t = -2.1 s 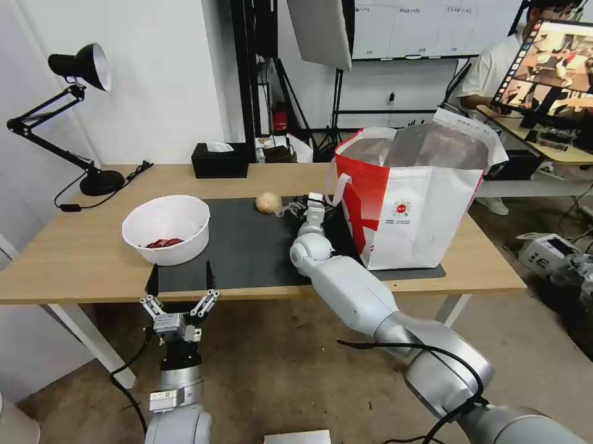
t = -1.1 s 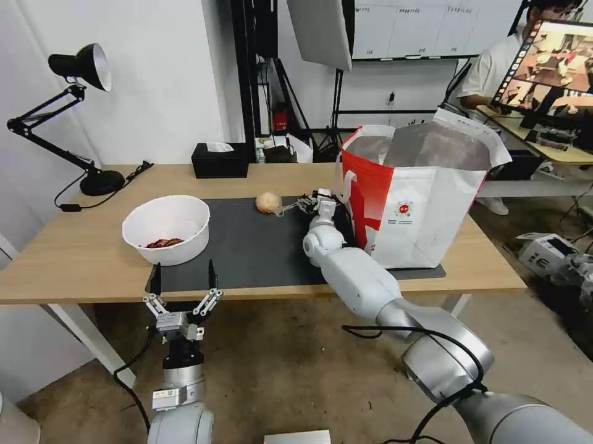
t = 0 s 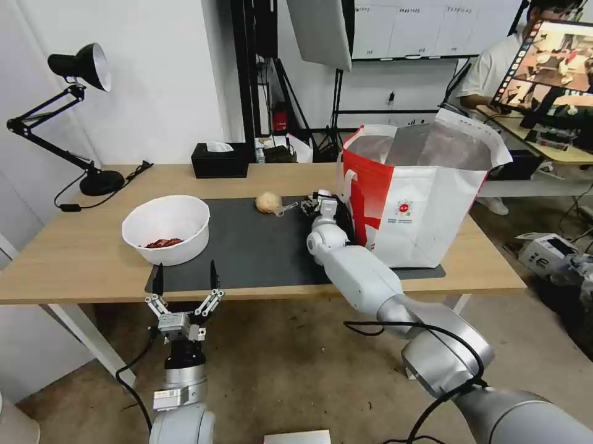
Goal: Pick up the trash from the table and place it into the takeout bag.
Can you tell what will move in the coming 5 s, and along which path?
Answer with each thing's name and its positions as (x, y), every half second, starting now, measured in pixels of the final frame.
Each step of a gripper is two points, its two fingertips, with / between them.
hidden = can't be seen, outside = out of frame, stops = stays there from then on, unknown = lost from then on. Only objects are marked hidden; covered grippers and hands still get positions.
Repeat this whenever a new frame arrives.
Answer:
robot's right gripper: (331, 200)/(308, 197) (323, 201)/(315, 200) (319, 201)/(319, 201) (294, 191)/(294, 191) (271, 161)/(270, 161) (294, 109)/(294, 109) (326, 96)/(326, 96) (352, 98)/(351, 98) (387, 111)/(387, 111) (401, 133)/(401, 133) (402, 135)/(396, 134)

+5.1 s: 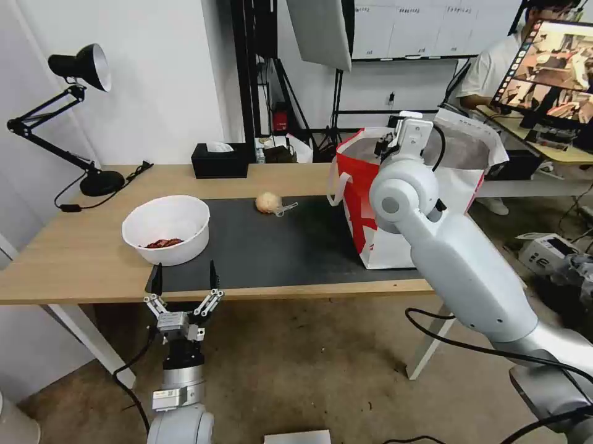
robot's right gripper: (403, 136)/(393, 134) (417, 141)/(382, 136) (394, 105)/(346, 105) (413, 128)/(364, 139) (429, 185)/(378, 193) (443, 215)/(388, 221) (439, 235)/(386, 238) (431, 244)/(380, 246) (428, 244)/(378, 247) (418, 242)/(368, 247) (377, 224)/(334, 234)

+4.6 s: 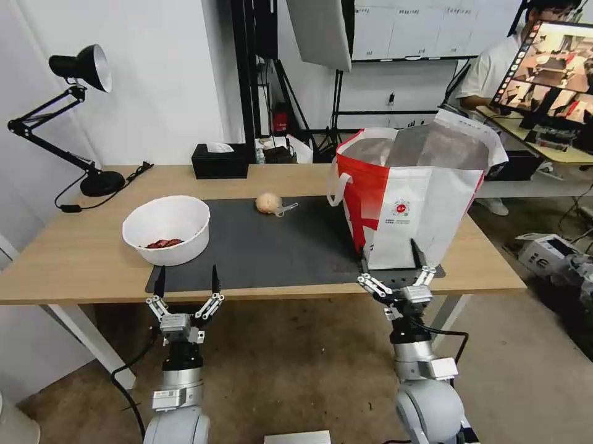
robot's right gripper: (408, 240)/(359, 246) (370, 220)/(328, 230) (328, 200)/(291, 210) (311, 186)/(275, 191) (297, 189)/(264, 192) (288, 183)/(257, 187) (287, 187)/(258, 192) (288, 193)/(259, 198) (285, 196)/(256, 203) stops

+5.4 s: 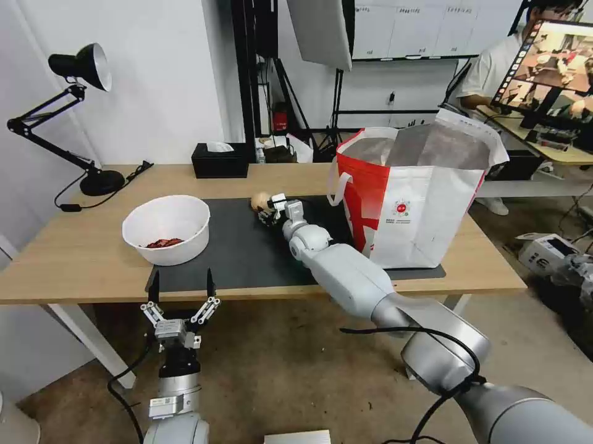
beige ball with clear wrapper tail: (263, 203) (262, 201) (258, 195) (253, 187) (245, 162) (252, 111) (308, 72) (372, 80) (398, 126) hidden hidden
robot's left gripper: (157, 275)/(210, 271) (156, 274)/(209, 270) (155, 273)/(209, 270) (154, 273)/(208, 269) (154, 273)/(207, 269) (152, 274)/(205, 269) (151, 275)/(205, 270) (160, 271)/(214, 268) (170, 270)/(223, 269) stops
robot's right gripper: (275, 203)/(259, 207) (268, 206)/(267, 206) (266, 206)/(266, 206) (259, 187)/(259, 187) (246, 159)/(246, 159) (249, 89)/(248, 89) (311, 55)/(311, 55) (393, 62)/(393, 62) (425, 112)/(425, 112) (413, 135)/(413, 135) (413, 134)/(412, 134)

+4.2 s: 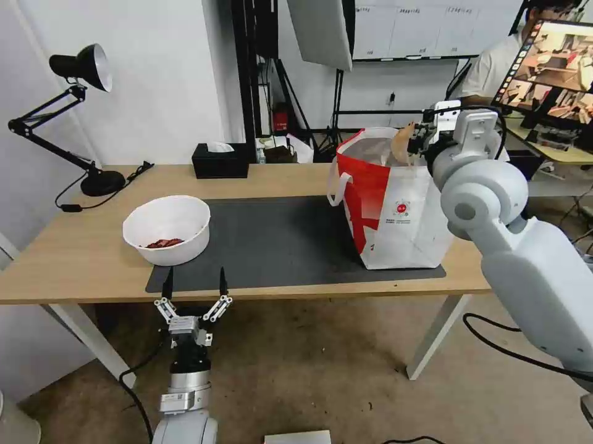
robot's left gripper: (170, 271)/(223, 269) (169, 271)/(221, 269) (168, 270)/(220, 268) (167, 270)/(220, 267) (167, 269)/(219, 267) (167, 269)/(221, 267) (169, 269)/(222, 268) (169, 269)/(222, 267) (169, 270)/(222, 268) (167, 268)/(220, 266) (138, 231)/(192, 228)
robot's right gripper: (418, 124)/(418, 124) (412, 137)/(412, 137) (417, 136)/(408, 136) (428, 137)/(393, 137) (409, 99)/(361, 107) (412, 136)/(364, 147) (440, 202)/(391, 207) (435, 233)/(387, 234) (428, 247)/(380, 248) stops

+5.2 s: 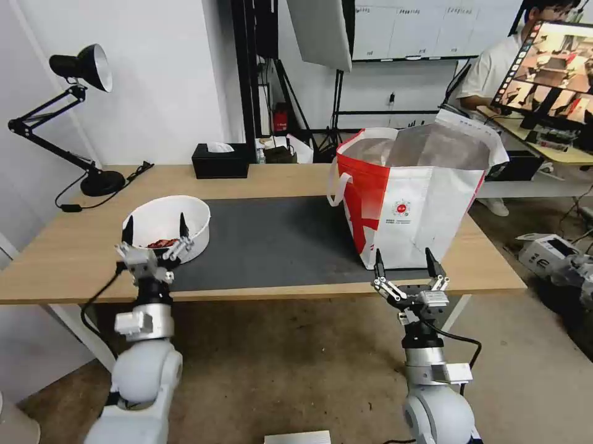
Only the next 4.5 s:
robot's left gripper: (130, 219)/(182, 214) (110, 192)/(159, 186) (107, 196)/(151, 191) (100, 202)/(143, 198) (106, 215)/(147, 211) (111, 219)/(150, 214) (122, 222)/(147, 218) (132, 220)/(136, 219) (132, 219)/(133, 219) (129, 210)/(129, 210)

